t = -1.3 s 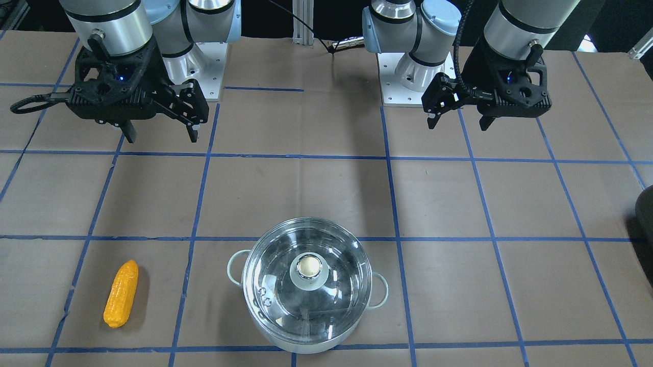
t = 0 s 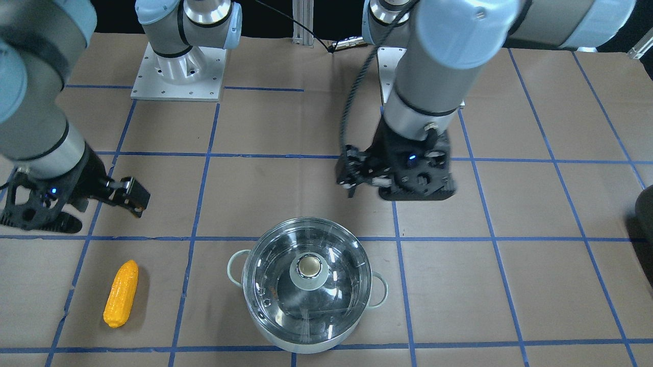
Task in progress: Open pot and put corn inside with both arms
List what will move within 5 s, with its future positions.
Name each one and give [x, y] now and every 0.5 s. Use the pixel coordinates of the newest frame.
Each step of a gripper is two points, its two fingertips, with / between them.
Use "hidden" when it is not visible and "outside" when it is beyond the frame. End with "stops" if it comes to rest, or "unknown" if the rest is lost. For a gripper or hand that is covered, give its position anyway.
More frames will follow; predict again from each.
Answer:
yellow corn cob: [121, 294] [121, 294] [124, 293] [123, 286] [112, 254] [132, 242] [186, 250] [273, 279] [302, 292] [305, 296] [305, 296]
glass pot lid: [308, 277] [308, 277] [308, 277] [309, 278] [312, 279] [355, 277] [428, 272] [449, 284] [452, 291] stops
robot's left gripper: [408, 191]/[357, 191] [329, 245]/[279, 248] [324, 258]/[277, 262] [324, 262]/[279, 266] [323, 268]/[290, 271] [346, 267]/[320, 270] [455, 260]/[428, 261] [476, 275]/[454, 276] [469, 288]/[444, 288] [494, 269]/[454, 271] [497, 203]/[451, 204]
robot's right gripper: [142, 210]/[91, 205] [136, 283]/[91, 279] [146, 303]/[111, 300] [137, 298]/[120, 297] [123, 268]/[104, 267] [134, 247]/[115, 247] [206, 262]/[186, 262] [299, 289]/[280, 288] [317, 297]/[299, 296] [322, 295]/[292, 295] [322, 274]/[276, 273]

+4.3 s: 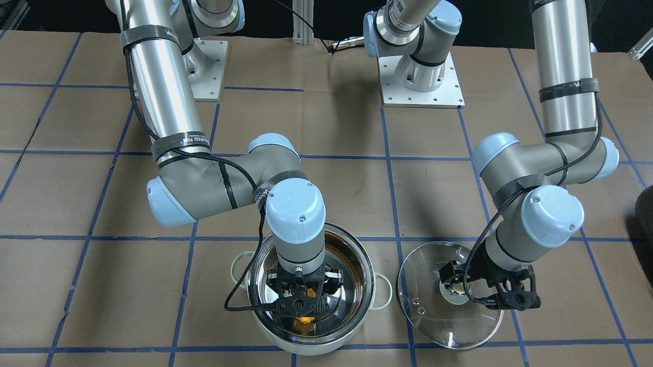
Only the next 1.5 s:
robot's left gripper: [486, 281]/[447, 282] [501, 227]/[458, 229] [487, 171]/[437, 169] [479, 162]/[429, 159]
robot's right gripper: [319, 296]/[297, 296] [326, 285]/[282, 285] [289, 228]/[237, 228] [211, 140]/[159, 137]

